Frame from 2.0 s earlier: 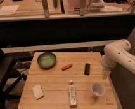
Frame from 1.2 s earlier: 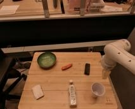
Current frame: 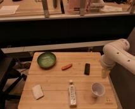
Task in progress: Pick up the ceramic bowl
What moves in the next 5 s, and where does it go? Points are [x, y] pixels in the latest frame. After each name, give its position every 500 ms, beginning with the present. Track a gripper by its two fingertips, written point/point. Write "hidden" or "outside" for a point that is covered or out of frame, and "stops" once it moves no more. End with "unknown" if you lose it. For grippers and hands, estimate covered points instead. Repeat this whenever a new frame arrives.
robot's right gripper: [103, 78]/[99, 63] [96, 74]/[92, 59] [90, 71]/[84, 57] [86, 69]/[79, 55] [81, 67]/[73, 54] [77, 65]/[69, 53] [74, 64]/[66, 53] [73, 63]/[64, 52] [71, 62]/[61, 52] [69, 61]/[59, 52] [67, 61]/[57, 52]

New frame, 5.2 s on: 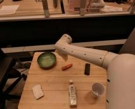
robot's right gripper: [67, 61]/[57, 52] [65, 61]/[56, 53] [64, 62]/[54, 54] [63, 63]/[54, 56] [63, 64]/[53, 57] [62, 64]/[53, 58] [62, 65]/[52, 58] [61, 66]/[52, 59] [60, 65]/[52, 60] [57, 63]/[55, 62] [57, 63]/[56, 62]

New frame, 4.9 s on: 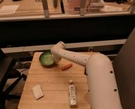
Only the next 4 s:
green ceramic bowl: [49, 58] [48, 59] [48, 59] [49, 60] [49, 60] [48, 61] [48, 62] [48, 62] [48, 63]

